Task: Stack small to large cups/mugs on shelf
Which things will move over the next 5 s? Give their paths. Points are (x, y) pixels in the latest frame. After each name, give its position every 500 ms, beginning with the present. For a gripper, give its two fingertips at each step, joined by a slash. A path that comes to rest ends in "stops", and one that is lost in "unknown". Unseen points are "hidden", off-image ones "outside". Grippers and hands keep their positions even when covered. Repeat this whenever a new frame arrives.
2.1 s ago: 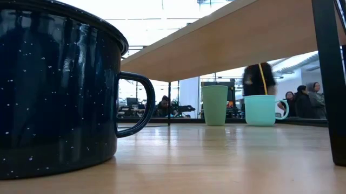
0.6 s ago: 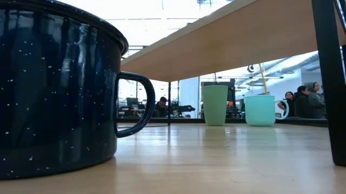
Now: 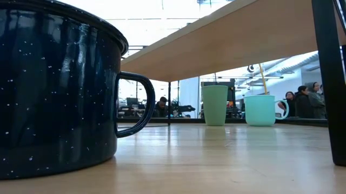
black plastic tumbler: hidden hidden hidden hidden hidden hidden (147, 2) (137, 3) (136, 3) (136, 3) (141, 3)

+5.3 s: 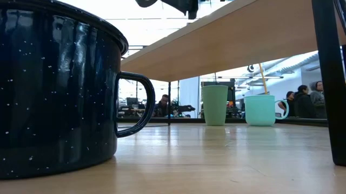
black plastic tumbler: (145, 2) (140, 3) (132, 16) (131, 30) (132, 33) (134, 33) stops
left gripper: outside outside (113, 8)/(116, 6) (116, 15)/(119, 13) (119, 18)/(122, 17) (122, 16)/(125, 15) (124, 14)/(128, 13) outside outside outside outside
right gripper: outside (165, 9)/(164, 0) (170, 10)/(168, 0) (173, 15)/(173, 0) (174, 17)/(174, 0) (174, 17)/(174, 0) (174, 17)/(174, 0) (181, 14)/(182, 0) (191, 11)/(192, 0) (196, 9)/(198, 0) outside

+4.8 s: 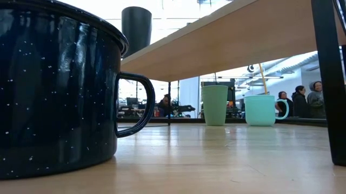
right gripper: outside outside outside outside outside outside (276, 80)/(274, 78) (277, 89)/(274, 85) (278, 93)/(276, 89) (279, 96)/(277, 92) (281, 100)/(279, 97)

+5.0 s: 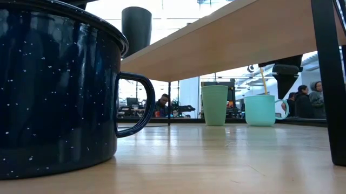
mint green mug: (262, 110) (262, 110) (262, 110) (261, 110) (261, 110) (260, 110) (259, 105) (259, 99) (259, 92) (257, 81) hidden
right gripper: (281, 100)/(279, 97) (276, 105)/(277, 102) (279, 108)/(279, 106) (279, 108)/(280, 106) (279, 108)/(280, 107) (279, 107)/(279, 106) (277, 104)/(278, 103) (277, 98)/(278, 97) (277, 92)/(278, 91) (275, 83)/(276, 82) outside

